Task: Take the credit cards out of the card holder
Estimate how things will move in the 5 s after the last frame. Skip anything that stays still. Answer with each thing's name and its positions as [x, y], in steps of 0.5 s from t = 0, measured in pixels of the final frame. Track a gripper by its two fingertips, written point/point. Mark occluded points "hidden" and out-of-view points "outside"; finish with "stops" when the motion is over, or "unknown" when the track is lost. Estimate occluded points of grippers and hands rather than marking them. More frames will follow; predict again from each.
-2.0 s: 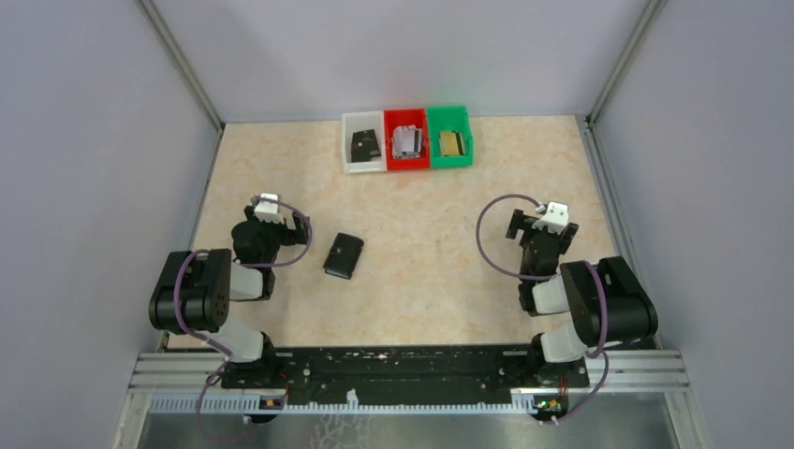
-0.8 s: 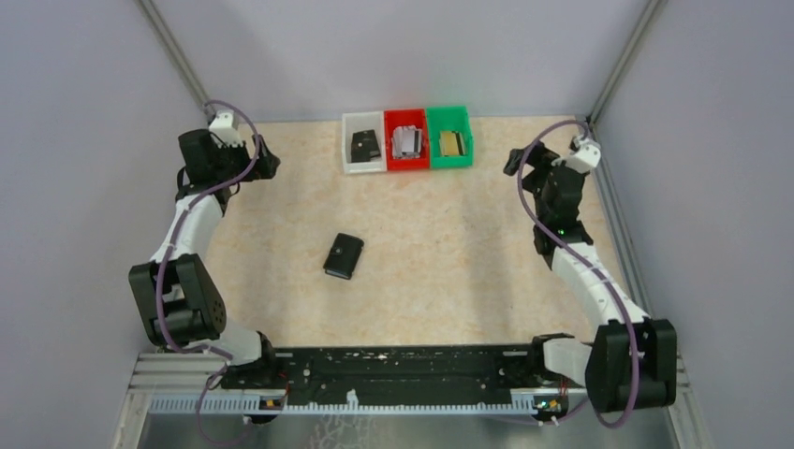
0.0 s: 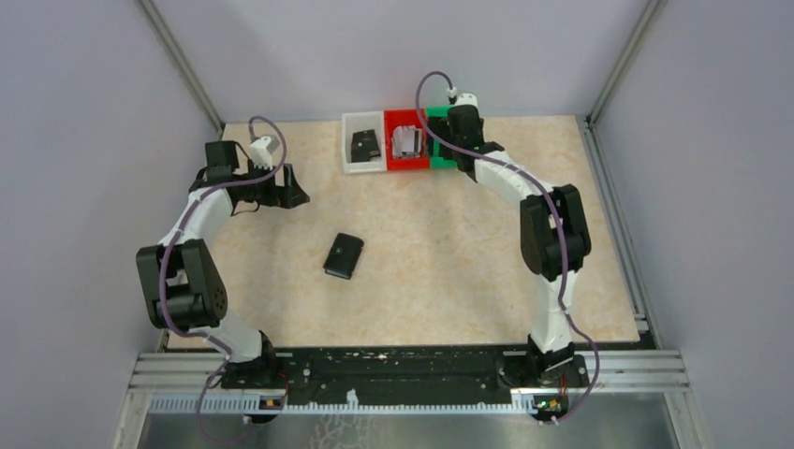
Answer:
white bin: [363, 141] [363, 141] [359, 142] [356, 160] [362, 182] stops
red bin: [406, 139] [406, 139] [402, 141] [399, 158] [408, 183] stops
green bin: [449, 136] [449, 136] [445, 140] [444, 157] [455, 184] stops
robot's left gripper: [284, 193]/[308, 198] [292, 197]/[314, 204] [292, 200]/[314, 207] [292, 209]/[313, 218] [289, 212]/[311, 222] [288, 214]/[309, 226] [280, 206]/[303, 215] [265, 204]/[289, 209] [268, 203]/[291, 209] [272, 206]/[294, 212] [275, 207]/[296, 213]
robot's right gripper: [427, 147]/[459, 148] [417, 148]/[443, 146] [419, 150]/[426, 149] [418, 168]/[424, 167] [427, 194]/[434, 194] [427, 197]/[434, 197] [380, 200]/[417, 197] [312, 255]/[346, 240] [332, 265]/[364, 249] [339, 278]/[370, 260] [343, 271]/[373, 255]

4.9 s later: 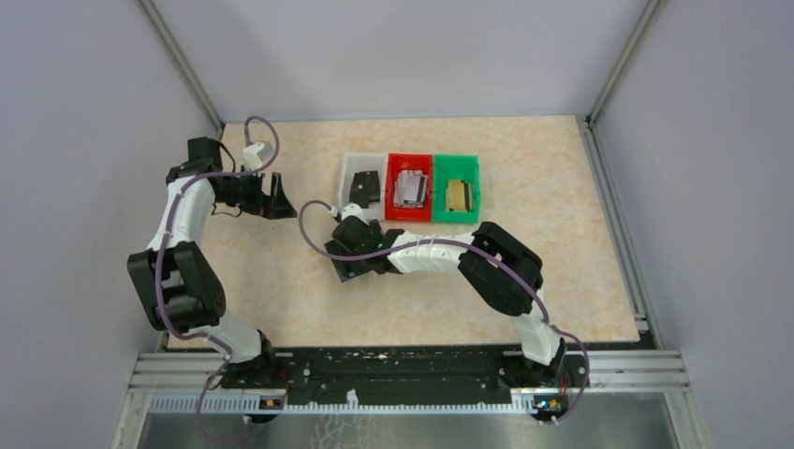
black card holder: [346, 256] [354, 256] [341, 224] [334, 225] [330, 225] [330, 225] [336, 224] [333, 223] [332, 222] stops
robot's left gripper: [274, 206]/[295, 213] [288, 217]/[307, 221] [307, 216]/[320, 214] [316, 207]/[323, 207] [318, 207]/[324, 207] [318, 207]/[321, 207] [326, 211]/[327, 213] [324, 206]/[325, 209] [324, 202]/[325, 208] [332, 210]/[332, 212] [332, 206]/[334, 208]
robot's right gripper: [342, 271]/[372, 255] [351, 270]/[372, 258] [336, 238]/[357, 224] [330, 238]/[351, 224] [324, 237]/[344, 220] [315, 234]/[342, 214] [333, 230]/[344, 217] [336, 238]/[338, 232] [334, 235]/[335, 233] [331, 233]/[333, 230] [332, 225]/[342, 213]

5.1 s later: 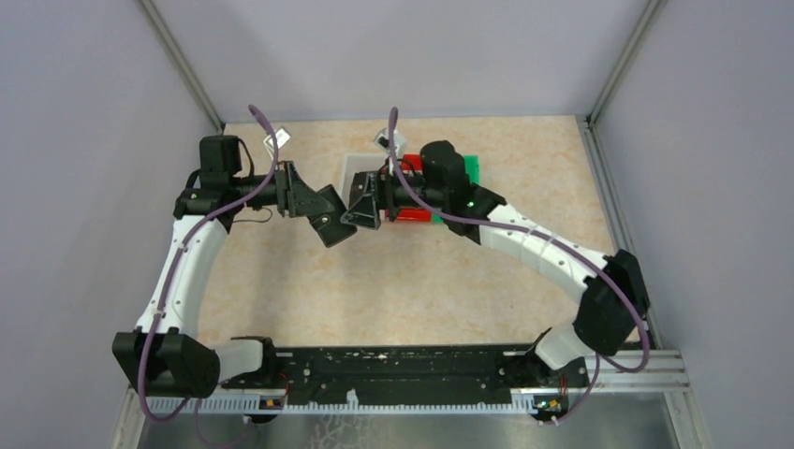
black card holder: [330, 216] [327, 213] [324, 210] [321, 207] [322, 206] [322, 206] [321, 204] [327, 209] [327, 212] [337, 202] [339, 202]
robot's right gripper: [340, 219]/[353, 206] [325, 222]/[337, 209] [321, 220]/[332, 210] [318, 213]/[322, 210] [319, 209]/[320, 209] [307, 227]/[309, 226] [323, 223]/[346, 206] [339, 220]/[356, 205] [333, 226]/[334, 223] [343, 214]/[344, 212] [350, 214]/[350, 211]

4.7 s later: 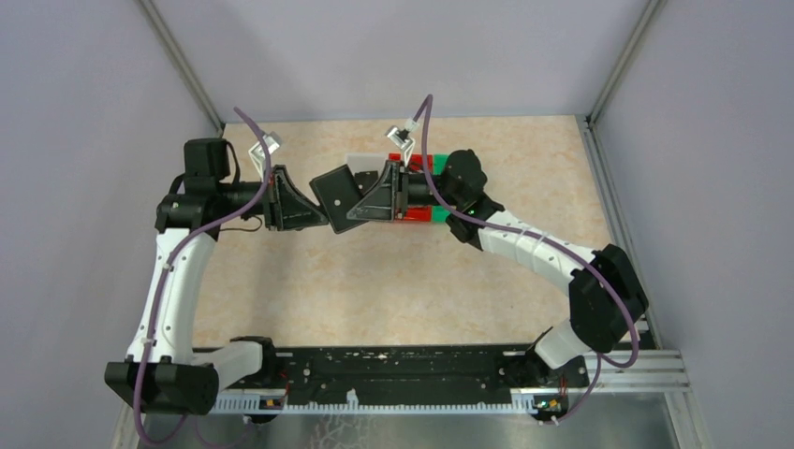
black card holder: [340, 198] [339, 206] [335, 215] [318, 228] [321, 228] [328, 253] [333, 269] [333, 269] [333, 269] [334, 265] [339, 260]
robot's left gripper: [329, 217]/[329, 219] [328, 219]/[328, 219] [318, 208]/[318, 208] [314, 204]/[314, 204] [315, 207]/[315, 207] [316, 218]/[316, 222] [313, 246]/[317, 268] [317, 262]/[314, 290] [333, 278]/[325, 298] [337, 279]/[334, 288] [336, 257]/[336, 257]
robot's right gripper: [347, 213]/[347, 211] [351, 215]/[350, 211] [355, 203]/[373, 192] [365, 216]/[384, 195] [365, 233]/[383, 214] [353, 205]/[361, 178] [364, 231]/[381, 210] [379, 246]/[400, 232] [379, 250]/[400, 241] stops

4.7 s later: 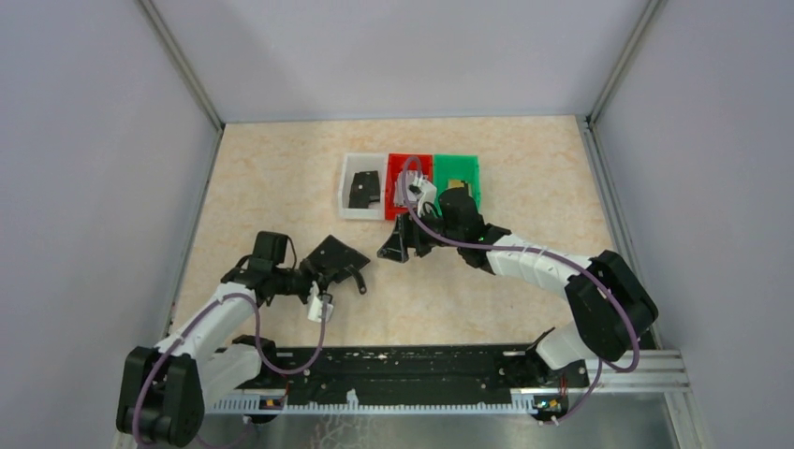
black card holder: [335, 262] [343, 259] [351, 257] [356, 257] [356, 260] [363, 256] [373, 250] [363, 248] [357, 242] [355, 231] [355, 230]
robot's left gripper: [337, 275]/[336, 275] [337, 237]/[337, 237] [346, 223]/[346, 223] [345, 238]/[345, 238] [343, 240]/[343, 240] [345, 234]/[342, 250] [345, 240]/[344, 255] [345, 237]/[346, 248] [346, 243]/[346, 243] [345, 222]/[345, 222] [343, 224]/[343, 224]
robot's right gripper: [378, 252]/[397, 243] [391, 234]/[408, 224] [393, 237]/[400, 220] [385, 236]/[382, 221] [380, 232]/[379, 228] [379, 221]/[379, 220] [376, 222]/[376, 221] [362, 224]/[362, 223] [363, 222]/[368, 210] [398, 254]/[406, 233] [392, 249]/[398, 229]

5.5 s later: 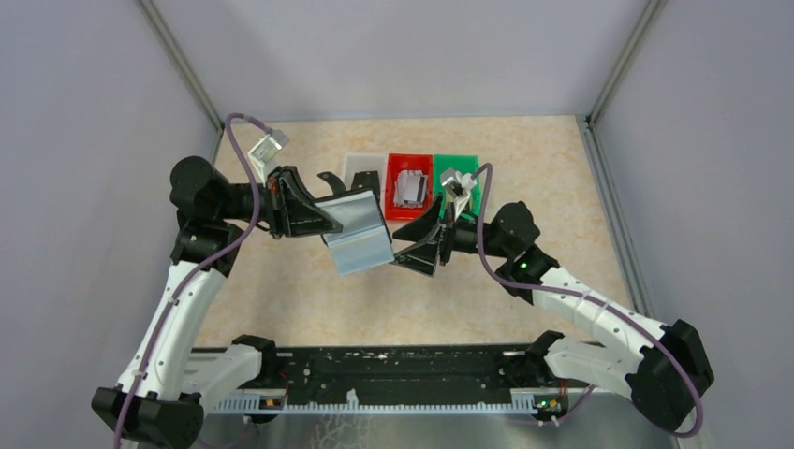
black card holder: [355, 232] [354, 231] [352, 229] [351, 227] [347, 223] [347, 225] [347, 227] [346, 228] [350, 226] [349, 227] [349, 217]
robot's left gripper: [343, 224]/[343, 224] [342, 224]/[342, 224] [342, 224]/[342, 224] [341, 224]/[341, 224] [340, 224]/[340, 224] [340, 224]/[340, 224] [340, 225]/[340, 225] [340, 219]/[338, 226] [341, 222]/[336, 238] [337, 232]/[337, 237] [337, 223]/[337, 223]
robot's right gripper: [389, 258]/[392, 235] [389, 266]/[391, 241] [387, 258]/[390, 235] [383, 250]/[386, 229] [372, 234]/[379, 214] [357, 231]/[361, 207] [354, 220]/[354, 203] [355, 209]/[355, 208] [359, 208]/[360, 207] [357, 208]/[358, 208] [355, 204]/[358, 198]

